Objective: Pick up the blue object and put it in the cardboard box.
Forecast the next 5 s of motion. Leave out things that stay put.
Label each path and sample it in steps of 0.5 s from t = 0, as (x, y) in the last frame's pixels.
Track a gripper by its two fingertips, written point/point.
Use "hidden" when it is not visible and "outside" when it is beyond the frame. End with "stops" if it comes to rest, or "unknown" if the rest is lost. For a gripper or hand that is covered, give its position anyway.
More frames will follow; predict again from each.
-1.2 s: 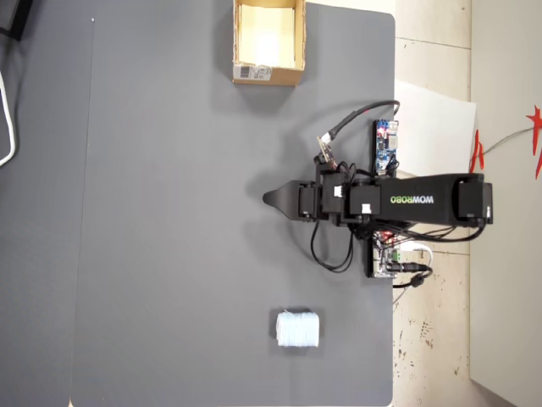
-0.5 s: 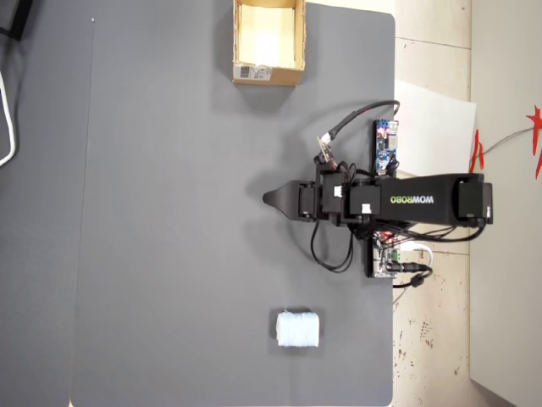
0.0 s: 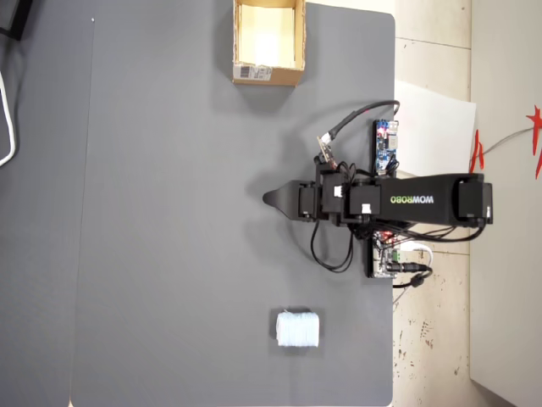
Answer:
light blue spool of thread: (298, 329) (298, 329) (298, 329) (298, 329) (298, 329) (298, 329) (298, 329) (298, 332) (298, 332) (297, 330) (284, 296)
black robot gripper: (263, 198)/(268, 199) (263, 199)/(268, 200) (263, 200)/(268, 201) (264, 206)/(268, 206) (264, 221)/(268, 220) (274, 267)/(277, 258) (287, 318)/(290, 296) (294, 341)/(296, 312) (301, 354)/(300, 315) (301, 348)/(301, 316) (281, 311)/(285, 289)

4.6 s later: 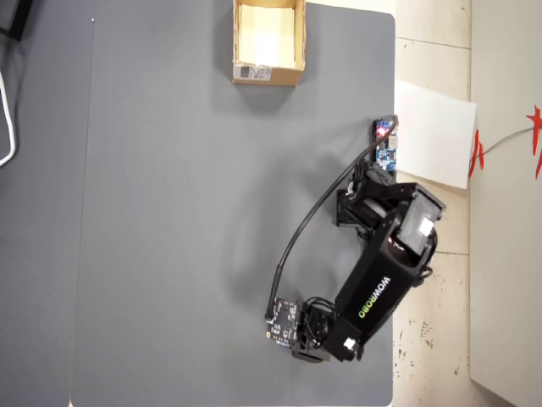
light blue spool of thread: (297, 330) (280, 287) (264, 244) (265, 169) (268, 99) (274, 50) (272, 24) (262, 15) stops
black robot gripper: (301, 346)/(301, 316) (276, 302)/(281, 282) (252, 256)/(263, 246) (255, 167)/(262, 170) (260, 84)/(263, 100) (269, 29)/(268, 53) (271, 2)/(268, 31) (259, 0)/(255, 24) (253, 98)/(240, 102) (254, 172)/(254, 173) (261, 203)/(265, 203)

